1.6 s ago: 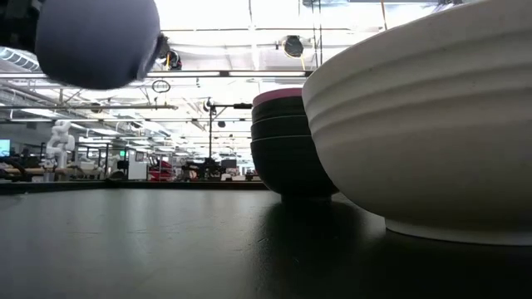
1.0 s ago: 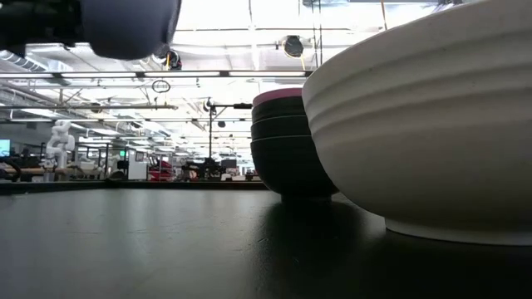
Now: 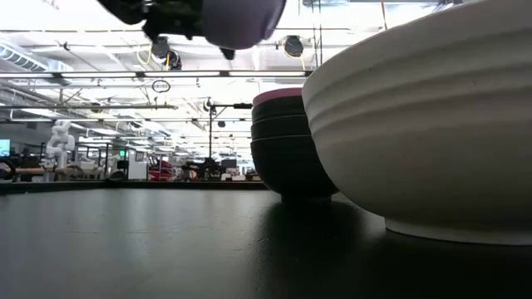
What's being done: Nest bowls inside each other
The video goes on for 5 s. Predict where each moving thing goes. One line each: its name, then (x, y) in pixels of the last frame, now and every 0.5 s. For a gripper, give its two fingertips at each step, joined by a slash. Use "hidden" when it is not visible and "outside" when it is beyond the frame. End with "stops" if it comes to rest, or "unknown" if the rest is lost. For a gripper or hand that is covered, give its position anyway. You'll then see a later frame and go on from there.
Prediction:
lavender bowl: (244, 10) (273, 26) (293, 46) (290, 77) (285, 93) (285, 84) (289, 97) (275, 100) (270, 100) (261, 97) (258, 95)
pink bowl: (305, 124) (305, 124) (303, 123) (295, 120) (288, 119) (291, 120) (291, 115) (275, 118) (269, 118) (260, 115) (257, 113)
dark ribbed bowl: (305, 134) (305, 134) (304, 133) (296, 131) (290, 130) (293, 132) (292, 126) (275, 132) (269, 132) (260, 130) (257, 127)
dark ribbed bowl: (306, 151) (306, 151) (305, 151) (298, 148) (292, 148) (294, 150) (293, 145) (275, 150) (269, 150) (259, 148) (256, 146)
dark ribbed bowl: (306, 169) (306, 169) (305, 168) (300, 166) (295, 165) (296, 168) (294, 163) (275, 168) (269, 168) (259, 167) (255, 165)
left gripper: (254, 19)/(258, 24) (286, 36)/(284, 41) (307, 59)/(301, 64) (301, 89)/(295, 92) (294, 104)/(288, 107) (293, 96)/(288, 100) (298, 109)/(291, 112) (277, 108)/(274, 111) (272, 108)/(269, 112) (262, 107)/(260, 110) (258, 105)/(257, 108)

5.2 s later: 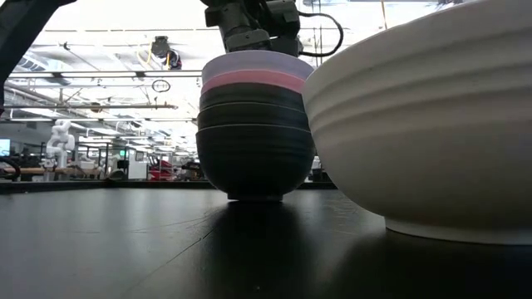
lavender bowl: (258, 94) (265, 100) (262, 113) (262, 113) (261, 108) (263, 85) (260, 95) (265, 89) (267, 89) (270, 94) (270, 94)
pink bowl: (258, 112) (264, 117) (262, 116) (262, 116) (261, 115) (261, 115) (259, 105) (264, 102) (266, 103) (270, 109) (270, 109)
dark ribbed bowl: (257, 125) (263, 131) (262, 130) (262, 130) (261, 130) (260, 130) (258, 120) (263, 117) (266, 118) (270, 125) (270, 125)
dark ribbed bowl: (256, 145) (263, 150) (262, 149) (262, 148) (261, 148) (260, 149) (258, 140) (263, 137) (265, 138) (269, 146) (269, 146)
dark ribbed bowl: (255, 164) (263, 169) (262, 168) (262, 168) (261, 167) (259, 168) (257, 161) (262, 158) (265, 159) (269, 167) (269, 167)
left gripper: (258, 104)/(257, 107) (266, 93)/(263, 101) (261, 103)/(260, 110) (262, 98)/(261, 106) (259, 98)/(258, 105) (263, 93)/(261, 100) (260, 101)/(258, 106) (264, 102)/(262, 107) (265, 102)/(263, 106) (264, 93)/(261, 97) (249, 64)/(247, 67)

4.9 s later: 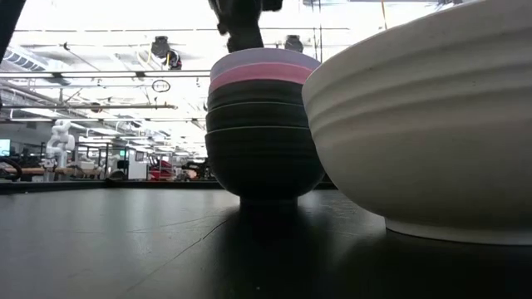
left gripper: (254, 69)/(251, 72) (231, 42)/(229, 44) (209, 16)/(206, 17) (178, 26)/(174, 28) (156, 64)/(152, 67) (151, 66)/(148, 69) (138, 90)/(135, 92) (126, 109)/(123, 111) (126, 114)/(123, 115) (128, 120)/(124, 122) (128, 121)/(125, 123)
right gripper: outside outside outside outside outside outside outside outside outside (406, 4)/(408, 7) (410, 27)/(415, 31)

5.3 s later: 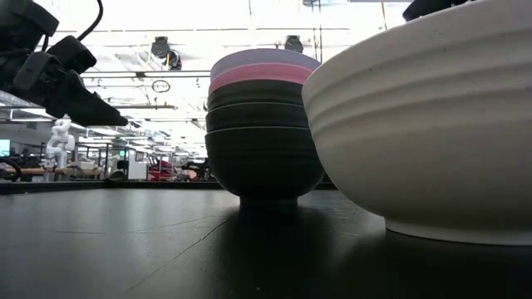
white ribbed bowl: (486, 118) (486, 118) (486, 118) (486, 118) (488, 117) (489, 117) (489, 118) (484, 118) (486, 119) (510, 118) (513, 113)
right gripper: (420, 46)/(426, 48) (448, 63)/(456, 65) (450, 80)/(468, 82) (446, 96)/(476, 99) (449, 114)/(490, 116) (452, 128)/(502, 130) (449, 135)/(510, 138) (442, 138)/(511, 140) (443, 139)/(516, 141) (462, 136)/(530, 139) (464, 132)/(530, 134)

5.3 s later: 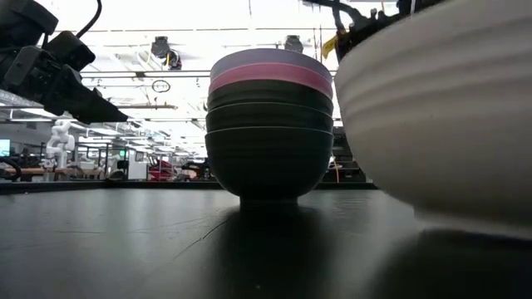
white ribbed bowl: (515, 110) (463, 54) (434, 16) (439, 5) (457, 1) (480, 4) (488, 7) (478, 10) (453, 13) (434, 17) (408, 18)
right gripper: (465, 129)/(530, 131) (429, 69)/(482, 67) (410, 26)/(450, 23) (415, 7)/(443, 6) (432, 5)/(453, 1) (453, 13)/(471, 3) (459, 17)/(477, 6) (448, 21)/(465, 9) (425, 24)/(439, 13) (408, 27)/(420, 16) (386, 27)/(395, 17)

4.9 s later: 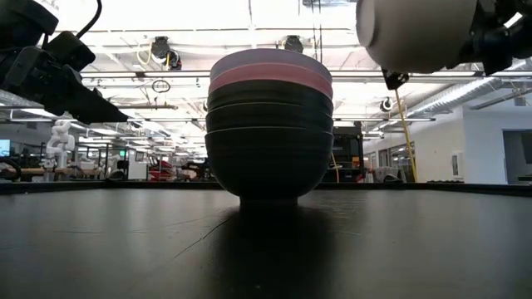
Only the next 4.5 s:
lavender bowl: (270, 94) (270, 94) (270, 94) (270, 94) (270, 94) (270, 94) (270, 94) (270, 94) (273, 94) (285, 85)
pink bowl: (270, 109) (270, 109) (270, 109) (270, 109) (270, 109) (270, 109) (270, 109) (270, 109) (272, 108) (283, 98)
dark ribbed bowl: (270, 125) (270, 125) (270, 125) (270, 125) (270, 125) (270, 125) (270, 125) (270, 125) (272, 125) (283, 114)
dark ribbed bowl: (269, 146) (269, 146) (269, 146) (269, 146) (269, 146) (269, 146) (269, 146) (269, 146) (271, 145) (281, 134)
dark ribbed bowl: (269, 167) (269, 167) (269, 167) (269, 167) (269, 167) (269, 167) (269, 167) (269, 167) (270, 166) (279, 154)
white ribbed bowl: (418, 20) (370, 9) (326, 11) (305, 13) (294, 6) (283, 17) (279, 26) (280, 32) (282, 60) (287, 76)
right gripper: (394, 29)/(404, 19) (352, 18)/(358, 9) (313, 20)/(316, 12) (293, 23)/(295, 16) (283, 18)/(285, 10) (275, 33)/(277, 26) (274, 43)/(275, 36) (275, 49)/(277, 42) (277, 77)/(278, 70) (281, 94)/(283, 86)

